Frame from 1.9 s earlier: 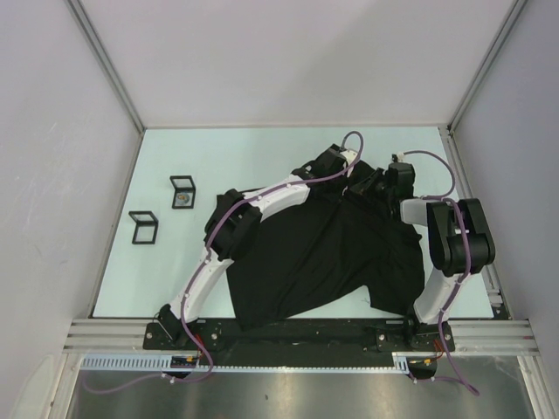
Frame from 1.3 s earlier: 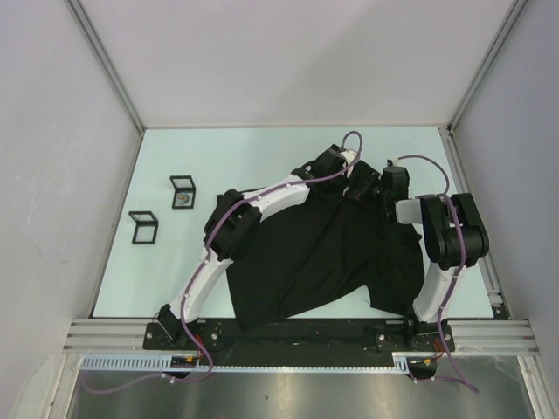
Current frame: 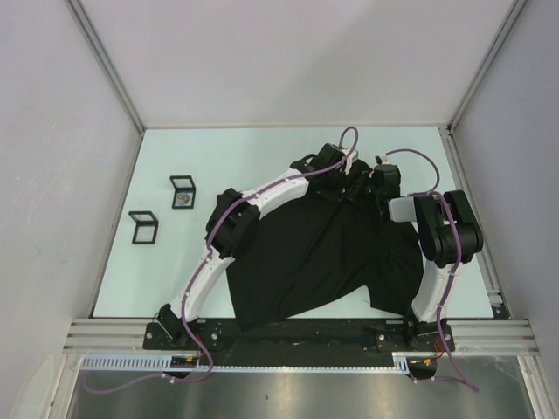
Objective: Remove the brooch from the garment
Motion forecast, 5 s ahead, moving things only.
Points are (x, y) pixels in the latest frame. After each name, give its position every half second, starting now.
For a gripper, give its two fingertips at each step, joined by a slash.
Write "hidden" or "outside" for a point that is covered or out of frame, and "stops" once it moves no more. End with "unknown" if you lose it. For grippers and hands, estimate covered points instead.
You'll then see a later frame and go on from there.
robot's left gripper: (341, 199)/(341, 199) (340, 199)/(340, 199) (340, 200)/(340, 200) (339, 205)/(339, 205) (328, 207)/(337, 211) (326, 189)/(341, 193) (334, 194)/(342, 197) (336, 194)/(340, 195) stops

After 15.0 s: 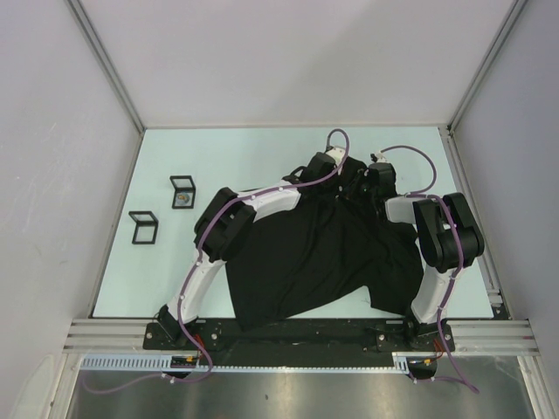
robot's right gripper: (341, 192)/(341, 192) (340, 190)/(340, 190) (346, 188)/(346, 188) (343, 191)/(343, 191) (343, 190)/(343, 190) (342, 190)/(342, 190) (341, 191)/(341, 191) (340, 192)/(340, 192) (334, 183)/(334, 183) (340, 181)/(340, 181) (345, 185)/(345, 186)

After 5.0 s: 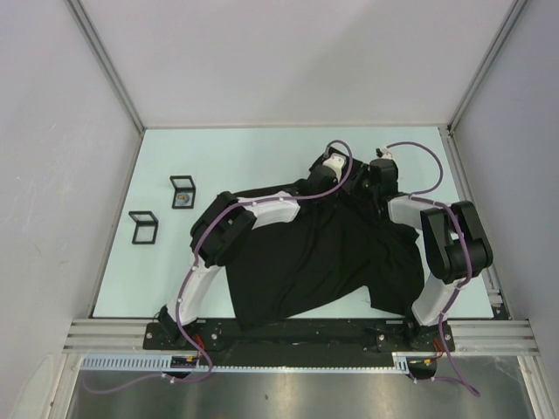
small round brooch: hidden hidden hidden hidden (297, 193) (287, 221) (289, 224) (289, 225) (290, 225) (288, 225) (284, 222)
robot's left gripper: (334, 195)/(334, 195) (336, 187)/(336, 187) (326, 186)/(326, 186) (318, 191)/(318, 191) (292, 197)/(292, 197) (284, 220)/(284, 220) (286, 224)/(286, 224) (287, 223)/(287, 223) (287, 224)/(287, 224) (285, 225)/(285, 225) (280, 220)/(280, 220)
robot's right gripper: (345, 185)/(345, 186) (344, 187)/(346, 188) (347, 192)/(350, 194) (352, 192)/(358, 196) (313, 228)/(324, 226) (290, 238)/(295, 232) (292, 237)/(294, 233) (293, 233)/(294, 228) (291, 231)/(291, 228) (288, 232)/(289, 230) (282, 237)/(283, 234)

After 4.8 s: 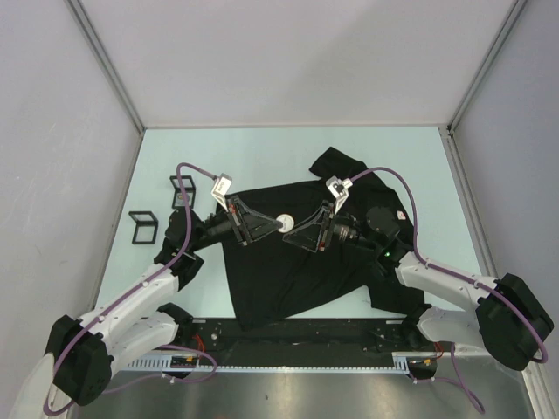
small round brooch: (285, 223) (283, 221) (282, 221) (280, 223) (278, 224) (277, 223) (274, 221) (258, 210) hidden hidden hidden
robot's left gripper: (281, 222)/(281, 222) (280, 221)/(280, 221) (279, 221)/(279, 221) (278, 223)/(278, 223) (276, 225)/(276, 225) (275, 224)/(275, 224) (272, 221)/(272, 221) (259, 211)/(259, 211) (204, 205)/(204, 205) (162, 218)/(162, 218) (146, 224)/(146, 224)
robot's right gripper: (283, 237)/(284, 234) (281, 233)/(283, 229) (280, 227)/(281, 224) (277, 227)/(278, 226) (275, 229)/(276, 229) (276, 227)/(276, 227) (273, 224)/(273, 224) (283, 230)/(291, 226) (289, 205)/(302, 203) (288, 216)/(300, 212) (288, 215)/(300, 211)

